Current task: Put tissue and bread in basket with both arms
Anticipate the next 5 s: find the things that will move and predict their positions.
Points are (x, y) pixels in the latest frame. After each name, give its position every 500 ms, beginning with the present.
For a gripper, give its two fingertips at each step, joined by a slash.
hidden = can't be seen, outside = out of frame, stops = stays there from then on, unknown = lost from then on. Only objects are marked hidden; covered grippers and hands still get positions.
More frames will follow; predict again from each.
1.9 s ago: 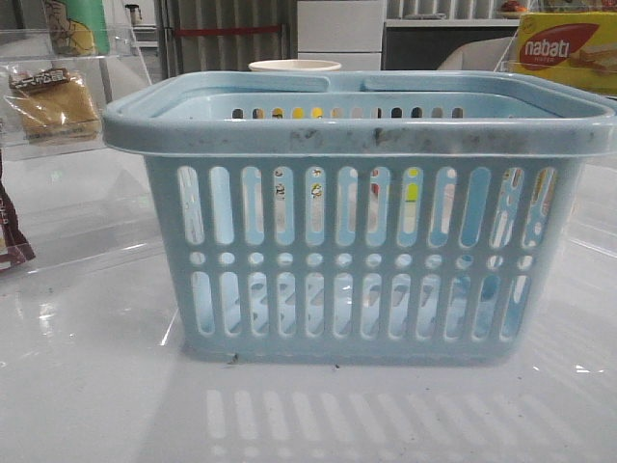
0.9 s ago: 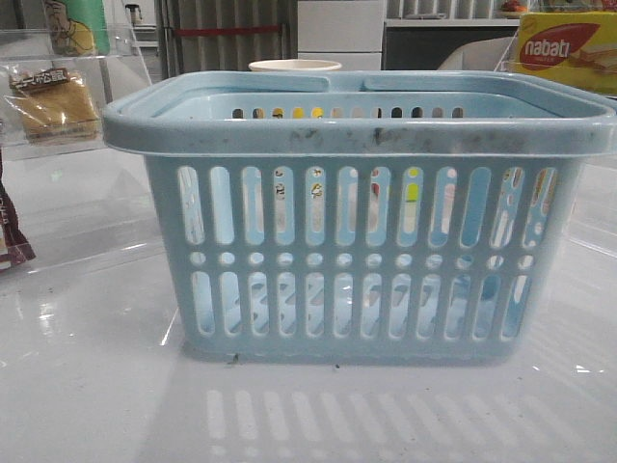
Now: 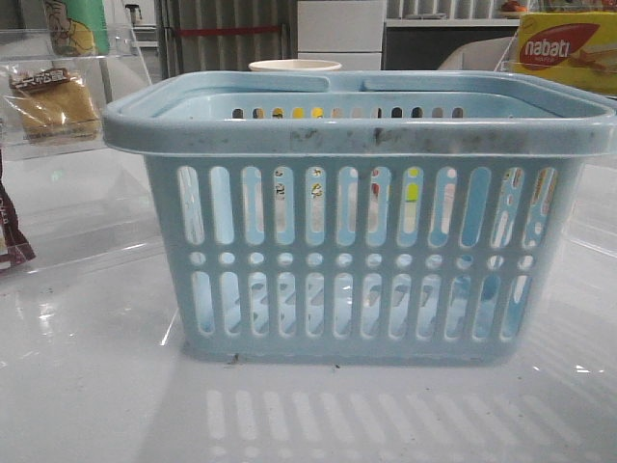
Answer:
black tissue pack: hidden hidden hidden hidden hidden hidden hidden hidden (417, 76) (436, 269) (436, 269)
right gripper: outside outside outside outside outside outside outside outside (398, 31)/(449, 30) (376, 53)/(446, 52) outside

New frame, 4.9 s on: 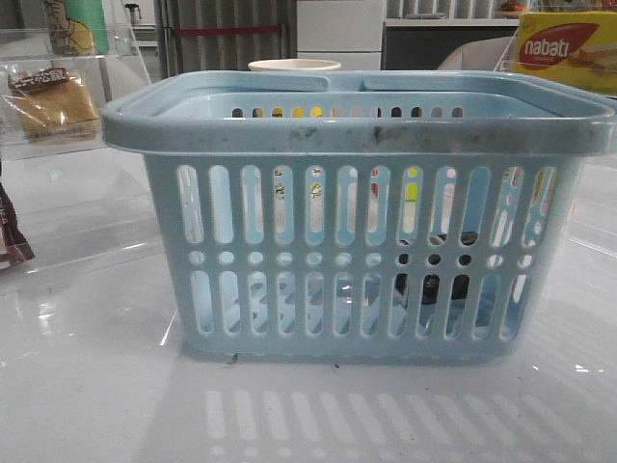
bread in clear wrapper: (53, 103) (53, 103) (53, 103) (53, 103) (53, 100) (52, 80) (52, 59) (60, 20) (270, 4) (299, 247) (308, 249)
left gripper: outside outside outside (0, 54)/(23, 46) (1, 58)/(41, 49) (7, 45)/(36, 37) (13, 32)/(30, 26) outside outside (271, 55)/(329, 48) outside

